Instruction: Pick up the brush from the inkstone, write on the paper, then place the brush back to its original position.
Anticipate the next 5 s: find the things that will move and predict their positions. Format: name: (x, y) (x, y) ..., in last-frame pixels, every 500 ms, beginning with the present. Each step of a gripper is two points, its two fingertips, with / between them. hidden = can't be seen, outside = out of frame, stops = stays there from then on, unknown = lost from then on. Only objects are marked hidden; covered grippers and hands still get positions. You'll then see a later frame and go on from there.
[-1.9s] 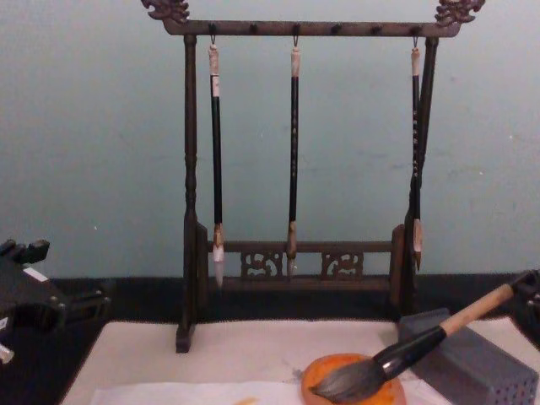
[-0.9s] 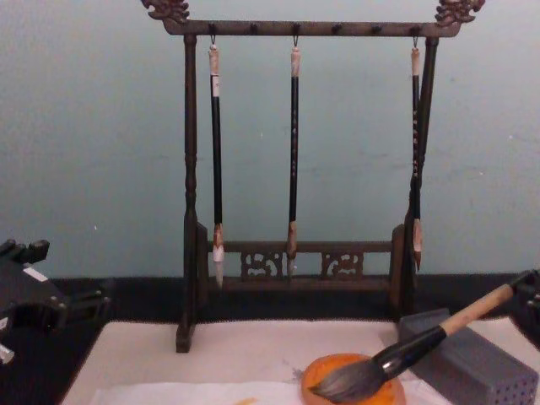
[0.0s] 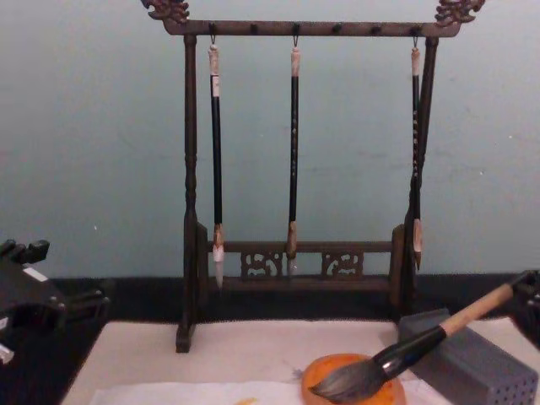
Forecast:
robot's right gripper: (523, 287)/outside (526, 275)/outside outside outside outside (508, 261)/outside (498, 256)/(530, 298) (488, 263)/(520, 304) (490, 265)/(518, 302) (498, 275)/(512, 293) (504, 280)/(510, 289)

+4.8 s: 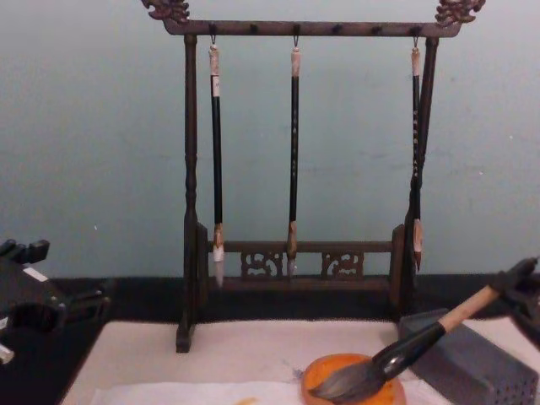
large calligraphy brush with black and wooden handle: (419, 340) (418, 336) (421, 321) (426, 299) (427, 283) (422, 278) (410, 275) (406, 272) (404, 261) (401, 251) (394, 248)
robot's right gripper: (504, 280)/(510, 289) (504, 279)/(510, 288) (486, 255)/(494, 259) (481, 216)/(491, 217) (470, 179)/(478, 182) (458, 172)/(467, 174) (429, 169)/(439, 168) (427, 164)/(436, 163) (424, 152)/(433, 150) (428, 145)/(437, 145) (420, 131)/(428, 133)

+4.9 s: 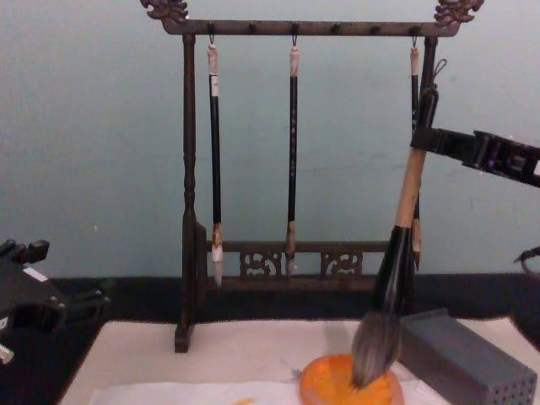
large calligraphy brush with black and wooden handle: (398, 244) (375, 266) (334, 284) (348, 303) (361, 321) (377, 333) (362, 313) (324, 301) (304, 319) (325, 338) (350, 341)
robot's right gripper: (424, 132)/(432, 135) (398, 150)/(407, 152) (362, 163)/(371, 165) (352, 209)/(362, 209) (375, 226)/(385, 226) (409, 216)/(418, 215) (389, 189)/(399, 189) (348, 174)/(358, 174) (329, 196)/(340, 196) (355, 220)/(365, 220) (391, 223)/(401, 223)

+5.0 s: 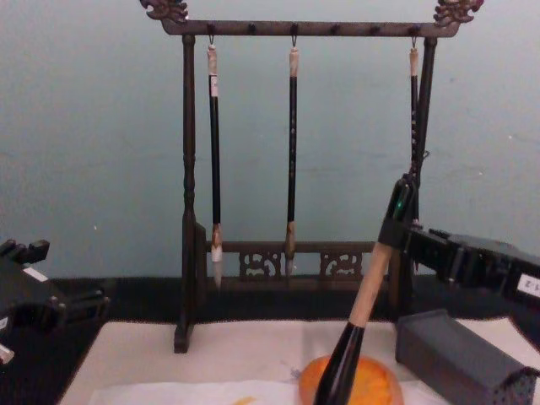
large calligraphy brush with black and wooden handle: (350, 341) (358, 327) (371, 284) (385, 253) (393, 240) (394, 239) (394, 240) (394, 240) (403, 246) (426, 262) (438, 272)
robot's right gripper: (391, 223)/(401, 223) (394, 208)/(404, 208) (395, 161)/(405, 162) (409, 130)/(419, 131) (421, 127)/(431, 129) (421, 126)/(431, 127) (421, 127)/(430, 128) (421, 127)/(430, 128) (431, 129)/(440, 132) (477, 155)/(484, 163) (504, 175)/(509, 186)

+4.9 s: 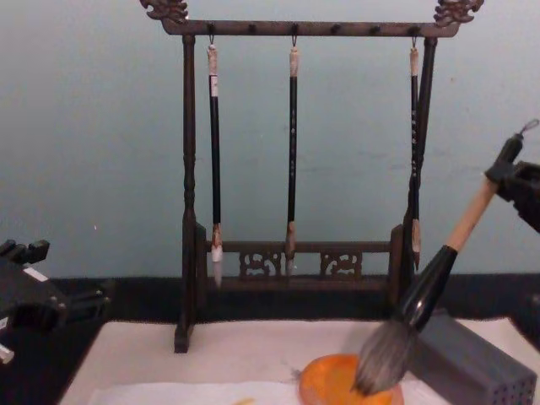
large calligraphy brush with black and wooden handle: (440, 267) (432, 295) (430, 312) (429, 316) (421, 319) (416, 320) (416, 330) (417, 333) (416, 337) stops
robot's right gripper: (503, 170)/(508, 181) (497, 211)/(502, 223) (507, 239)/(512, 251) (511, 247)/(516, 259) (502, 257)/(507, 270) (498, 262)/(503, 274) (500, 272)/(505, 284) (503, 275)/(508, 287) (503, 287)/(507, 299) (503, 286)/(507, 299) (496, 270)/(511, 312)

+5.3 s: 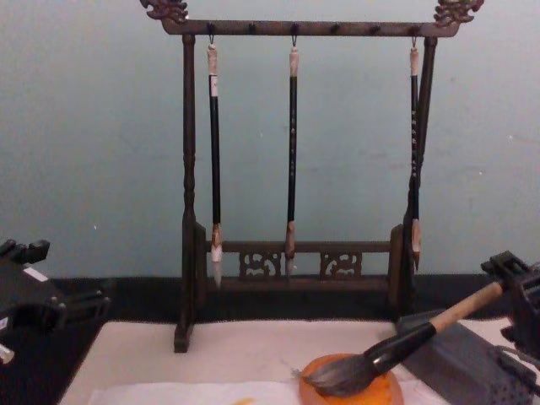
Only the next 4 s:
robot's right gripper: (498, 268)/(519, 328) (517, 271)/outside (528, 248)/outside (505, 237)/outside (460, 275)/(537, 270) (470, 271)/outside (474, 278)/outside stops

